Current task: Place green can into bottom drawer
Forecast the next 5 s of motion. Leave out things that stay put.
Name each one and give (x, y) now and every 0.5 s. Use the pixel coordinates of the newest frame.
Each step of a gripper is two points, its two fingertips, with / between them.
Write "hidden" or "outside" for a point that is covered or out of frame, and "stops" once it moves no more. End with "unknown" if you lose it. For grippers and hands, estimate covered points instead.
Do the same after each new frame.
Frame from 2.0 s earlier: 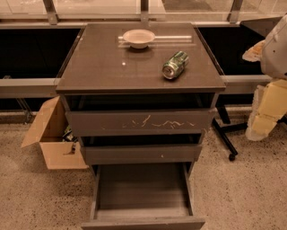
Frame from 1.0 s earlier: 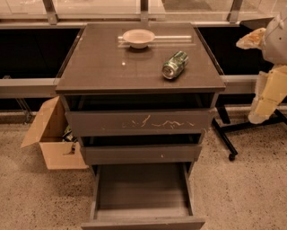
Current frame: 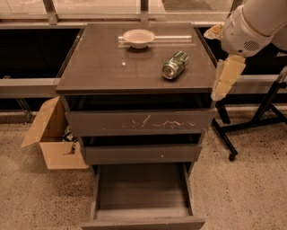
robot gripper: (215, 99)/(205, 35) (214, 98)/(204, 34) (208, 93)/(199, 29) (201, 89)/(192, 25) (193, 85)/(186, 25) (187, 83)/(183, 25) (185, 82)/(183, 26) (177, 84)/(174, 34) (177, 85)/(176, 36) (177, 85)/(178, 37) (175, 84)/(178, 37)

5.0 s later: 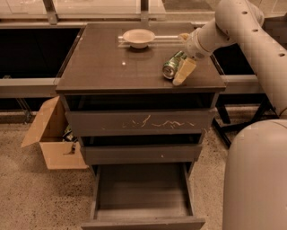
green can: (175, 65) (174, 63) (172, 60) (170, 58) (169, 57) (169, 53) (172, 51) (175, 52) (176, 53) (169, 63) (169, 64)
robot gripper: (175, 84)/(178, 37) (171, 78)/(173, 45) (168, 72)/(171, 45) (165, 69)/(168, 44) (163, 67)/(165, 44) (163, 62)/(163, 41) (165, 58)/(166, 38) (167, 58)/(169, 38) (168, 60)/(170, 39) (161, 73)/(160, 49) (161, 74)/(159, 50)

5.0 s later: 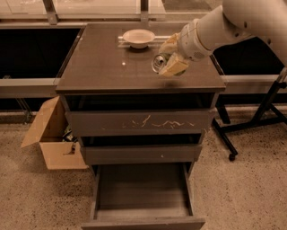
green can: (169, 64) (171, 71) (173, 82) (169, 101) (168, 109) (173, 123) (175, 134) (171, 147) (168, 155) (164, 160) (160, 167)
robot gripper: (161, 74)/(159, 50) (162, 82)/(161, 57) (164, 94)/(164, 67) (160, 110)/(161, 86) (159, 117)/(161, 93) (165, 130)/(165, 108) (167, 142)/(168, 121) (164, 154)/(165, 134) (161, 160)/(163, 141) (158, 164)/(161, 147) (154, 170)/(157, 154)

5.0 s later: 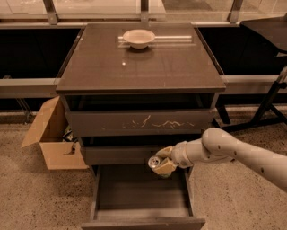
green can: (160, 167) (158, 173) (159, 180) (161, 186) (161, 191) (158, 194) (156, 196) (154, 197) (153, 198) (154, 195) (145, 191)
robot gripper: (154, 170)/(157, 154) (152, 176)/(154, 161) (152, 182)/(155, 168) (153, 187)/(157, 175) (153, 192)/(157, 179) (151, 194)/(154, 182) (149, 197)/(152, 185) (148, 198)/(151, 186) (147, 199)/(150, 187) (147, 198)/(151, 184) (151, 201)/(157, 177)

